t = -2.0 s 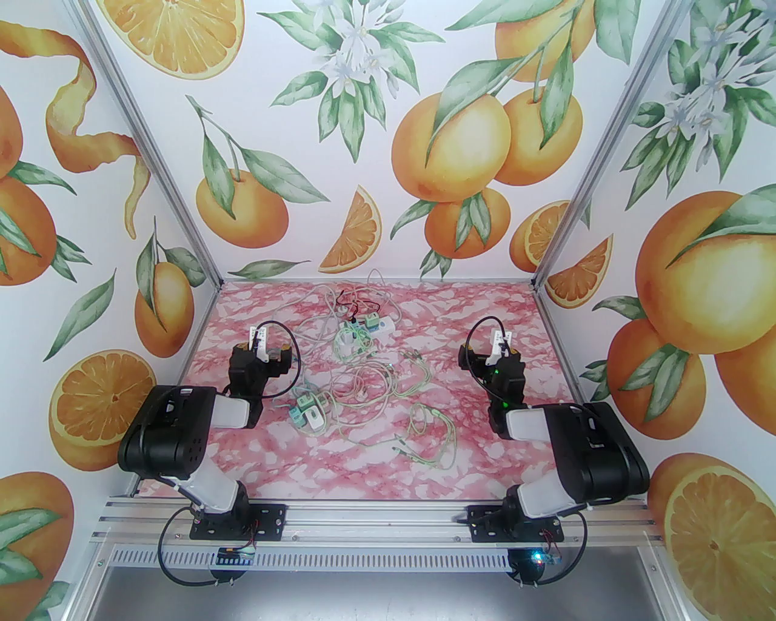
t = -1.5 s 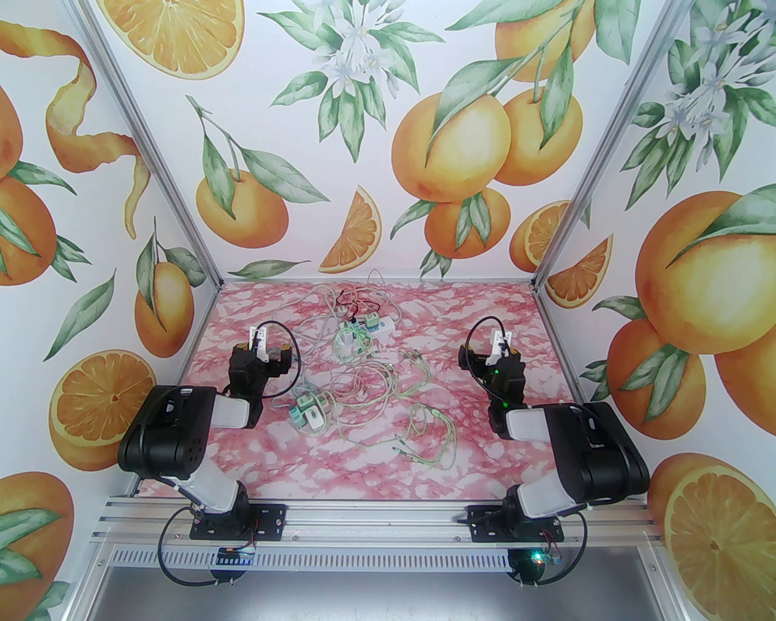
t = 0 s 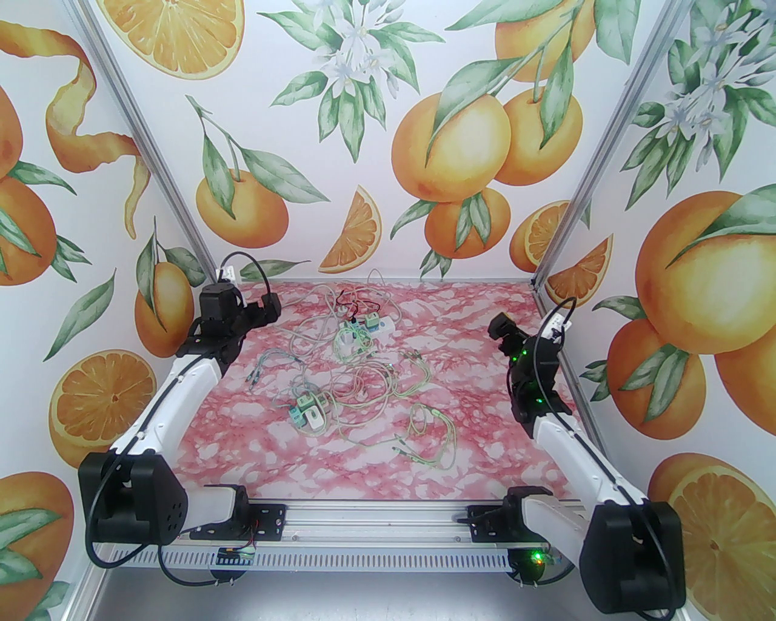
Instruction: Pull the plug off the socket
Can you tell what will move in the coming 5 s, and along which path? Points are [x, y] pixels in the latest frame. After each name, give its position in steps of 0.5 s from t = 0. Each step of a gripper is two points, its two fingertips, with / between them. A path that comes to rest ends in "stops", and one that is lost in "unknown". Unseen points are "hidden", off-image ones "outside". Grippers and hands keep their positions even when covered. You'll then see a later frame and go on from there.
white power strip: [365, 336] [365, 336] [367, 337] [375, 341] [386, 347] [394, 352] [394, 352] [394, 355] [392, 363] stops
green cube plug: [372, 321] [372, 321] [374, 323] [382, 329] [395, 339] [404, 344] [404, 345] [404, 346] [399, 356] [396, 360] [393, 361]
teal plug with black cable: [360, 329] [360, 329] [362, 330] [370, 337] [382, 345] [388, 347] [388, 347] [387, 348] [387, 348] [386, 349] [381, 352]
light green plug with coiled cable: [349, 338] [349, 338] [351, 340] [358, 347] [367, 353] [372, 354] [372, 354] [373, 352] [379, 343] [378, 338] [371, 343]
left gripper: [274, 296]/[276, 307] [301, 312]/[303, 323] [331, 312]/[332, 321] [359, 318]/[360, 327] [385, 324]/[385, 334] [380, 322]/[380, 332] [355, 320]/[355, 329] [363, 348]/[363, 358] [369, 344]/[369, 353] [366, 341]/[366, 351] [352, 341]/[352, 352]
right gripper: [500, 315]/[492, 326] [471, 325]/[466, 336] [450, 329]/[446, 341] [447, 329]/[442, 342] [443, 331]/[438, 344] [434, 333]/[430, 345] [422, 325]/[420, 336] [418, 330]/[415, 341] [412, 354]/[410, 364] [412, 363]/[410, 374] [404, 354]/[404, 365]

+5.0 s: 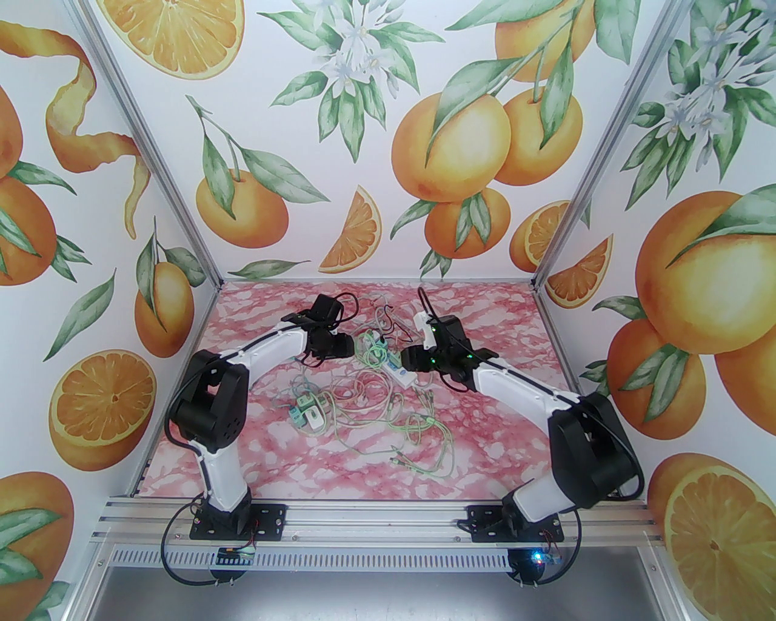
white power strip: [393, 368] [393, 368] [403, 368] [444, 374] [425, 388] [413, 389] [412, 379] [411, 369] [415, 362] stops
green cube plug: [393, 361] hidden hidden hidden hidden hidden hidden hidden hidden hidden [417, 358]
teal plug with black cable: [381, 352] [381, 352] [392, 353] [439, 352] [417, 364] [405, 366] [403, 357] [402, 349] [404, 343] stops
light green plug with coiled cable: [371, 343] [371, 343] [382, 343] [426, 346] [407, 355] [394, 358] [392, 349] [390, 340] [391, 335] [393, 334] hidden
left gripper: [352, 341]/[352, 352] [346, 330]/[346, 341] [338, 330]/[338, 342] [338, 330]/[338, 342] [337, 337]/[337, 349] [336, 341]/[336, 352] [335, 341]/[335, 352] [335, 342]/[335, 353] [343, 342]/[343, 353] [379, 340]/[378, 352] [410, 337]/[407, 347]
right gripper: [404, 354]/[404, 365] [387, 357]/[392, 368] [396, 358]/[401, 370] [436, 363]/[443, 376] [418, 376]/[425, 390] [406, 377]/[412, 389] [406, 368]/[411, 379] [405, 359]/[410, 370] [408, 351]/[413, 362] [417, 352]/[421, 363] [421, 354]/[425, 366]

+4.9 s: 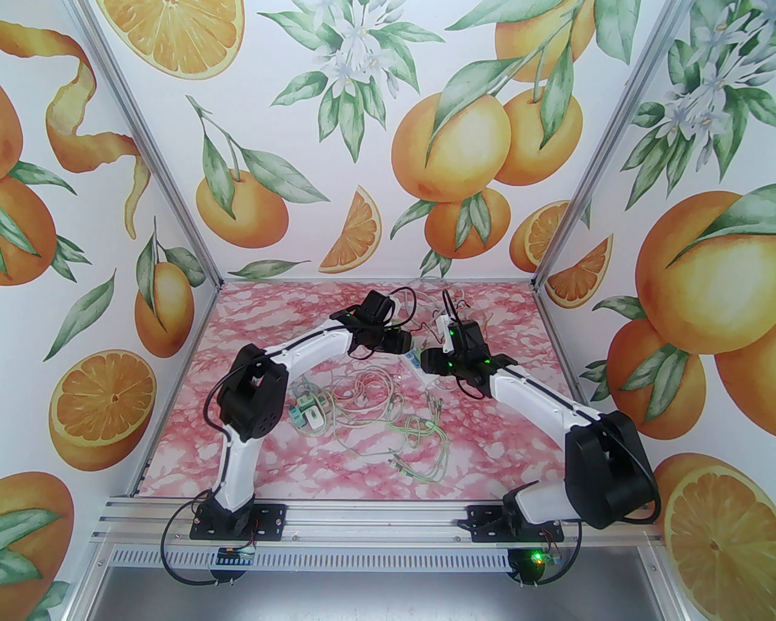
green cube plug: [417, 358] [418, 358] [418, 358] hidden hidden hidden hidden hidden hidden [499, 375] [493, 391]
left gripper: [410, 337]/[407, 348] [409, 334]/[406, 345] [409, 332]/[405, 343] [408, 332]/[405, 343] [408, 331]/[405, 342] [408, 331]/[405, 342] [409, 331]/[405, 342] [407, 327]/[404, 338] [405, 321]/[403, 332] stops
right gripper: [422, 355]/[426, 368] [418, 349]/[421, 360] [415, 345]/[418, 357] [413, 348]/[417, 359] [412, 349]/[416, 361] [413, 349]/[418, 360] [420, 344]/[424, 356] [433, 335]/[437, 347] [467, 329]/[468, 342] [497, 360]/[496, 372] [499, 368]/[505, 385]

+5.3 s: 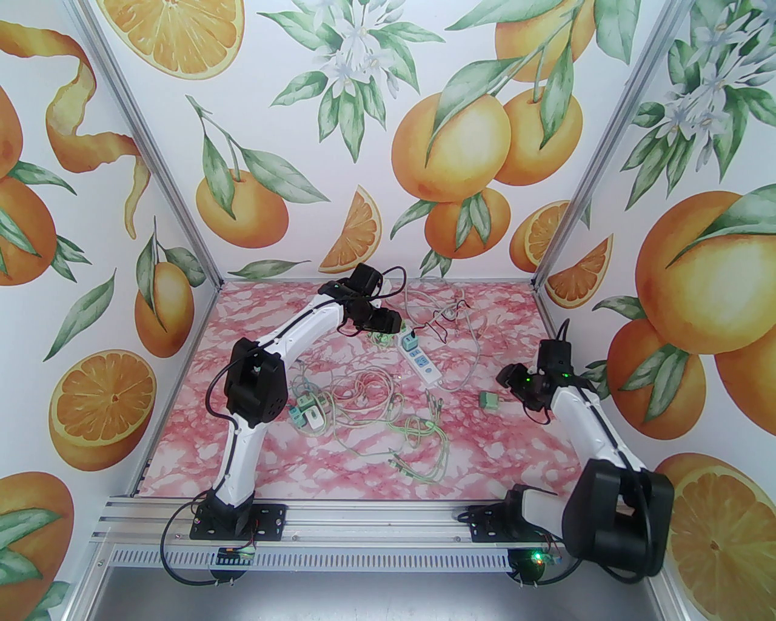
right gripper: [500, 374]/[510, 393] [465, 359]/[473, 377] [430, 344]/[436, 360] [403, 333]/[406, 347] [403, 335]/[406, 347] [400, 337]/[404, 348] [395, 338]/[400, 350] stops

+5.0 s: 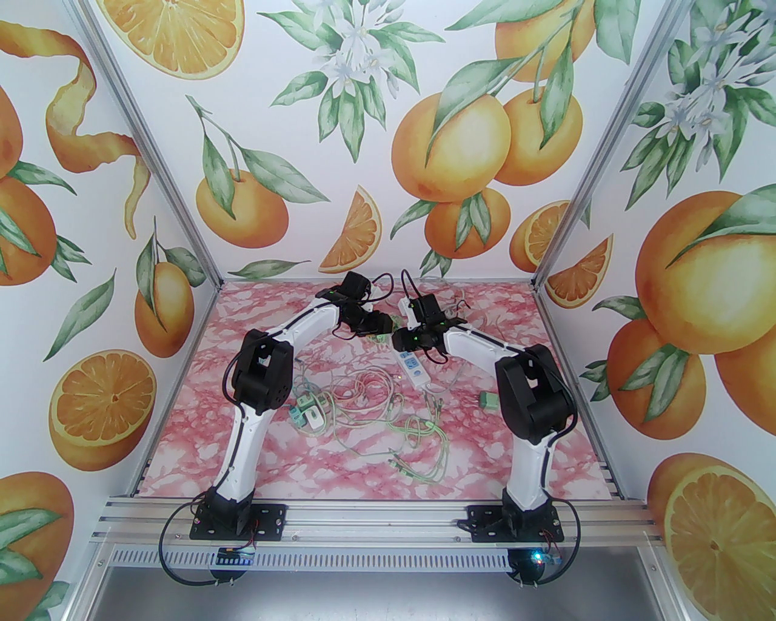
left gripper: [392, 319]/[390, 330] [392, 320]/[391, 331] [393, 321]/[392, 332] [393, 321]/[392, 332] [393, 309]/[393, 320] [393, 308]/[393, 320] [401, 316]/[400, 328] [407, 323]/[405, 334] [408, 330]/[404, 340] stops
right gripper: [394, 336]/[398, 348] [393, 335]/[397, 347] [399, 332]/[403, 345] [440, 320]/[441, 334] [438, 343]/[447, 355] [435, 341]/[451, 363] [440, 334]/[461, 361] [444, 329]/[469, 360] [444, 329]/[472, 360] [442, 328]/[472, 358] [431, 330]/[464, 357]

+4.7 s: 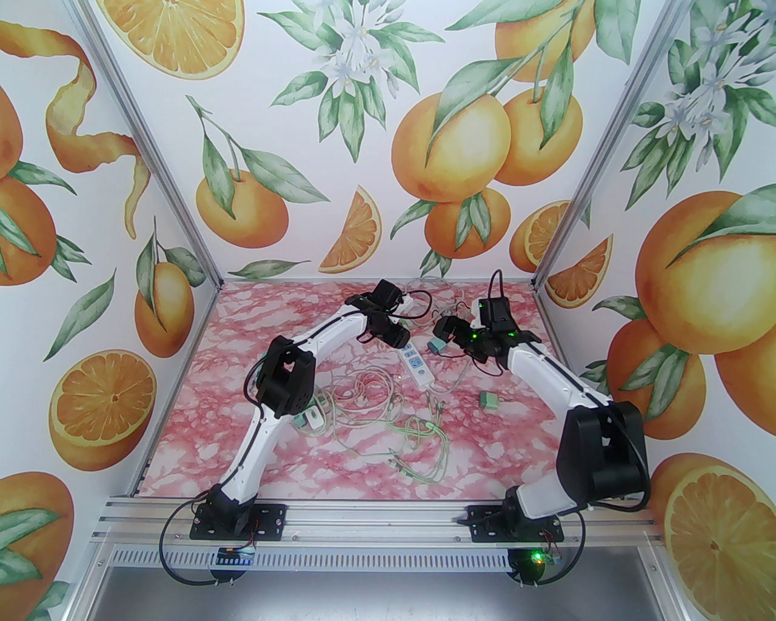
right gripper: [436, 327]/[468, 357] [428, 331]/[461, 358] [426, 331]/[460, 358] [418, 337]/[443, 358] [403, 349]/[422, 365] [403, 348]/[422, 363] stops

